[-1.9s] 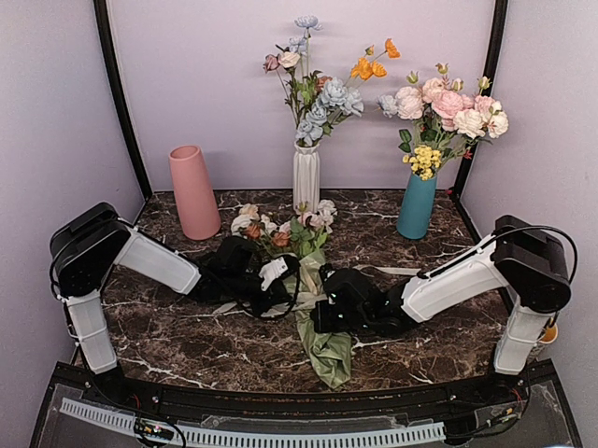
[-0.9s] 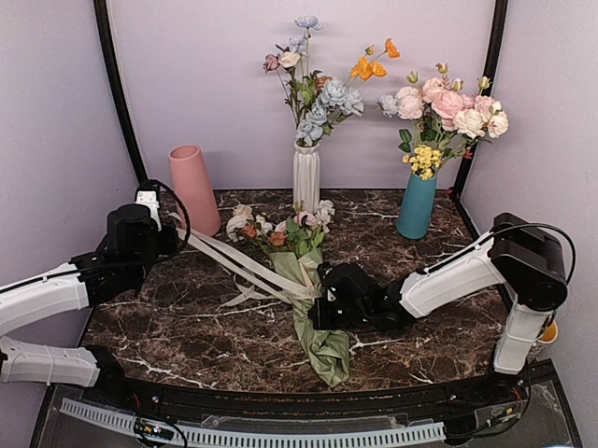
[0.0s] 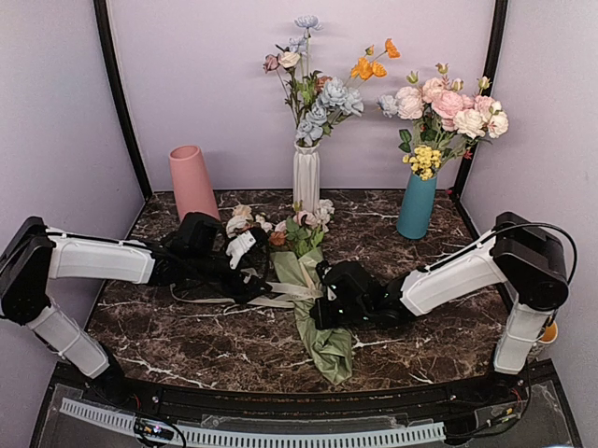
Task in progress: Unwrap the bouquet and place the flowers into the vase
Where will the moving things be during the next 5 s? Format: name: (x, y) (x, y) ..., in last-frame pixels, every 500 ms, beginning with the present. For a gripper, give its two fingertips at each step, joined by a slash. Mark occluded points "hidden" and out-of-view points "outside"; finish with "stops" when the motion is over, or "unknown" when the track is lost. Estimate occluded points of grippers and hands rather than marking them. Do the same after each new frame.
cream ribbon: (257, 292) (250, 290) (250, 289) (250, 287) (252, 284) (247, 287) (234, 288) (230, 288) (230, 288) (230, 288) (242, 287)
robot's left gripper: (253, 264)/(270, 289) (270, 275)/(278, 300) (271, 280)/(275, 291) (270, 279)/(270, 280) (258, 250)/(259, 251) (167, 223)/(173, 223) (135, 252)/(170, 242) (136, 222)/(168, 211) (137, 247)/(168, 246) stops
robot's right gripper: (314, 313)/(314, 313) (317, 313)/(317, 313) (316, 313)/(317, 313) (316, 313)/(317, 313) (315, 312)/(316, 312) (313, 314)/(318, 312) (283, 308)/(309, 295) (242, 276)/(267, 265) (237, 296)/(260, 286) (241, 295)/(262, 285) (254, 292)/(255, 292)

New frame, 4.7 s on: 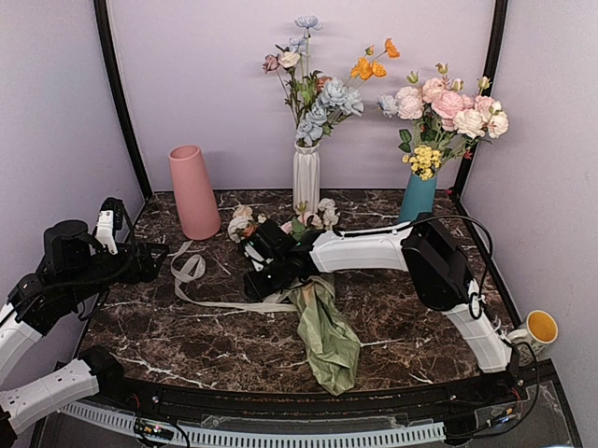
cream ribbon: (230, 288) (252, 287) (275, 285) (297, 283) stops
green and peach wrapping paper: (320, 322) (320, 321) (319, 320) (318, 319) (318, 319) (318, 319) (319, 320) (326, 311) stops
rust orange rose stem: (278, 261) (278, 261) (278, 261) (278, 261) (278, 261) (278, 261) (278, 261) (271, 259) (267, 258) stops
robot's left gripper: (137, 247)/(168, 248) (137, 247)/(168, 248) (137, 248)/(168, 248) (140, 248)/(170, 249) (192, 263)/(213, 260) (236, 282)/(254, 279) (262, 282)/(278, 279) (269, 274)/(270, 273) (240, 269)/(241, 269) (220, 262)/(237, 262) (234, 237)/(257, 241)
robot's right gripper: (247, 293)/(261, 287) (250, 284)/(250, 284) (375, 177)/(375, 177) (382, 215)/(410, 213) (287, 262)/(311, 252) (282, 284)/(300, 277) (301, 277)/(302, 276) (372, 260)/(372, 260) (405, 298)/(405, 298) (384, 284)/(397, 283) (349, 244)/(364, 244)

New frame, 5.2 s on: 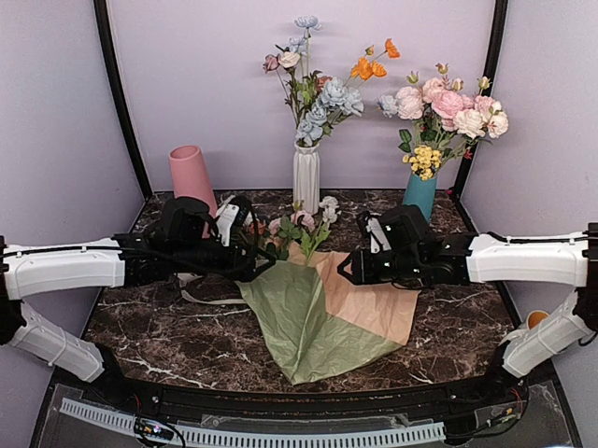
green and peach wrapping paper: (327, 309) (327, 309) (331, 310) (320, 305) (299, 311) (275, 320) (270, 322) (271, 323) (271, 323) (270, 324) (270, 331)
robot's left gripper: (254, 254)/(274, 261) (303, 291)/(325, 305) (321, 300)/(321, 300) (230, 268)/(231, 268) (175, 299)/(203, 301) (195, 231)/(222, 239) (207, 271)/(237, 274) (203, 303)/(229, 302) (204, 305)/(227, 303) (211, 292)/(232, 292) (227, 296)/(243, 298)
robot's right gripper: (339, 268)/(352, 268) (346, 309)/(357, 309) (347, 309)/(357, 309) (343, 306)/(353, 306) (328, 291)/(339, 290) (297, 280)/(310, 278) (280, 290)/(295, 289) (273, 300)/(288, 298) (277, 318)/(289, 315) (296, 352)/(306, 345) (337, 393)/(341, 379)

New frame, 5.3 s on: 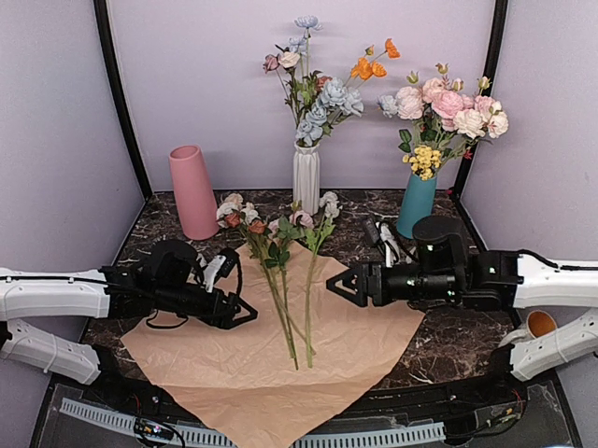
white poppy stem: (317, 252) (317, 252) (317, 252) (326, 245) (317, 235) (295, 222) (267, 198) (233, 165) (179, 82) (148, 44) (149, 49)
robot's left gripper: (239, 307)/(255, 313) (237, 276)/(260, 277) (225, 266)/(248, 268) (225, 269)/(248, 272) (226, 263)/(257, 270) (254, 240)/(273, 247) (266, 241)/(273, 244) (257, 222)/(258, 222) (176, 86)/(179, 86) (146, 47)/(149, 47) (153, 46)/(156, 46)
robot's right gripper: (327, 285)/(343, 283) (293, 263)/(310, 263) (305, 283)/(315, 282) (314, 277)/(315, 277) (352, 230)/(353, 230) (337, 263)/(338, 263) (283, 289)/(283, 289) (266, 290)/(280, 273) (291, 269)/(315, 247) (302, 276)/(324, 256) (304, 273)/(326, 255)

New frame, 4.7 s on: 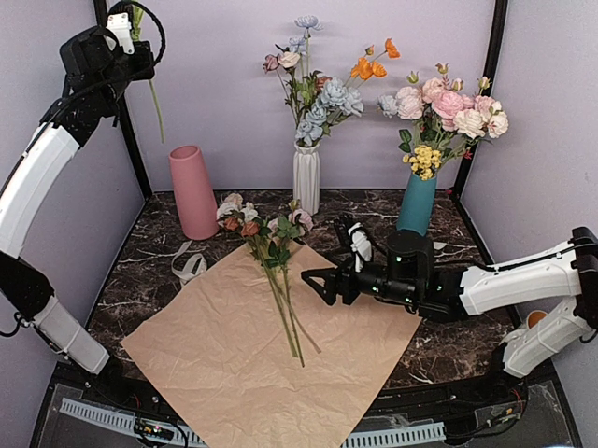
white poppy stem: (142, 42) (153, 53) (164, 63) (174, 88) (186, 100) (198, 111) stops
rust orange rose stem: (262, 257) (262, 257) (262, 257) (262, 257) (262, 257) (262, 257) (262, 258) (257, 248) (247, 226) (231, 200) (217, 194)
robot's left gripper: (144, 46)/(146, 46) (155, 48)/(157, 48) (159, 73)/(161, 73) (177, 109)/(179, 109) (172, 124)/(196, 119) (162, 125)/(192, 118) (144, 127)/(174, 118) (144, 154)/(171, 147) (160, 182)/(178, 179) (202, 214)/(207, 213) (216, 206)/(215, 207)
robot's right gripper: (303, 274)/(326, 255) (304, 273)/(327, 256) (305, 278)/(327, 261) (302, 285)/(324, 271) (289, 276)/(309, 269) (273, 286)/(284, 280) (277, 293)/(283, 289) (277, 285)/(277, 285) (277, 249)/(277, 249) (261, 255)/(261, 255) (242, 259)/(242, 259)

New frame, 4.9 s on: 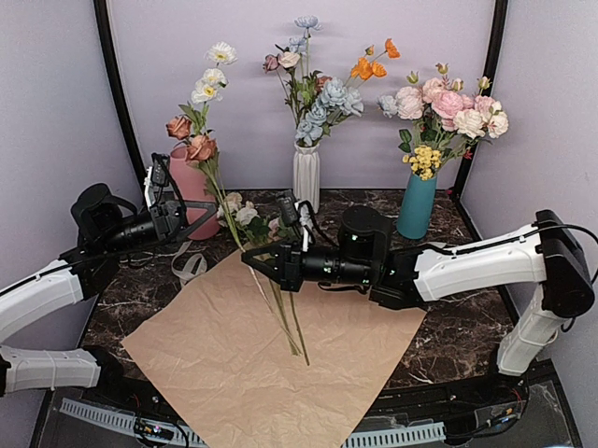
rust orange rose stem: (218, 193) (214, 197) (210, 184) (189, 139) (152, 66) (145, 45) (164, 61) (180, 97) (187, 125) stops
robot's left gripper: (215, 206)/(215, 207) (221, 210)/(220, 211) (224, 213)/(224, 213) (197, 143)/(198, 143) (146, 69)/(148, 69) (153, 52)/(154, 52) (167, 66)/(168, 66) (182, 105)/(183, 105) (183, 125)/(201, 124) (175, 120)/(198, 117) (144, 94)/(173, 86)
robot's right gripper: (243, 258)/(243, 258) (238, 263)/(238, 263) (237, 270)/(242, 265) (295, 224)/(318, 210) (311, 229)/(335, 215) (310, 238)/(333, 225) (313, 240)/(335, 227) (312, 248)/(334, 236) (308, 257)/(329, 247) (302, 254)/(323, 248) (294, 256)/(318, 251)

